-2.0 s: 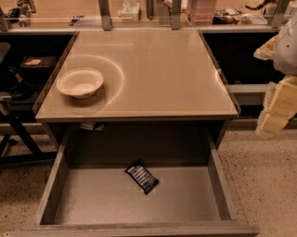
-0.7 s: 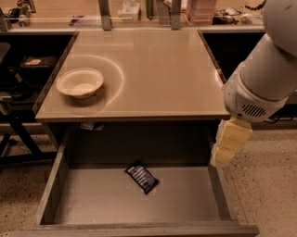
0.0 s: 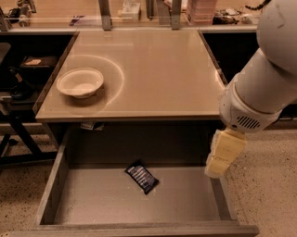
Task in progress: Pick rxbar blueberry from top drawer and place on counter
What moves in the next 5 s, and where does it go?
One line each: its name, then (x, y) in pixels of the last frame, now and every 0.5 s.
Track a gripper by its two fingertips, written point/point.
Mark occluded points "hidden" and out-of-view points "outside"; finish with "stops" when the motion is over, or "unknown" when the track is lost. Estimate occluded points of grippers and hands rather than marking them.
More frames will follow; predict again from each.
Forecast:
robot gripper with yellow fingers: (213, 175)/(221, 99) (183, 199)/(194, 127) (173, 208)/(184, 138) (161, 216)/(173, 149) (133, 219)/(150, 160) (132, 218)/(151, 159) (128, 212)/(150, 158) (130, 207)/(152, 157) (131, 203)/(153, 156) (129, 203)/(151, 157) (127, 204)/(150, 158)

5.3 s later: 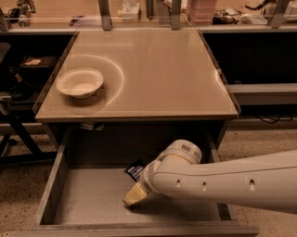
dark blue snack bar: (142, 177) (142, 177) (142, 177) (142, 178) (141, 181) (143, 181) (147, 173) (155, 159) (162, 141) (169, 117) (177, 93)
robot gripper with yellow fingers: (126, 204)/(149, 159) (129, 200)/(148, 162) (131, 193)/(146, 166) (133, 187)/(143, 171) (135, 187)/(142, 177) (137, 188)/(144, 178) (141, 180)/(148, 170) (148, 166)/(155, 156) (155, 148)/(162, 138) (161, 124)/(168, 115) (168, 100)/(175, 91)

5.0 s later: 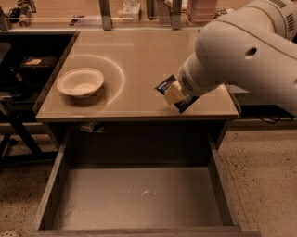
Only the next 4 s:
dark blue snack bar: (177, 93) (170, 84) (163, 85) (157, 90) (157, 90) (160, 89) stops
robot gripper with yellow fingers: (168, 100)/(175, 91) (162, 90)/(168, 81) (155, 90)/(161, 82) (150, 95)/(157, 87) (149, 95)/(156, 87) (153, 93)/(158, 85) (153, 94)/(162, 81) (147, 95)/(164, 74) (141, 96)/(167, 66)

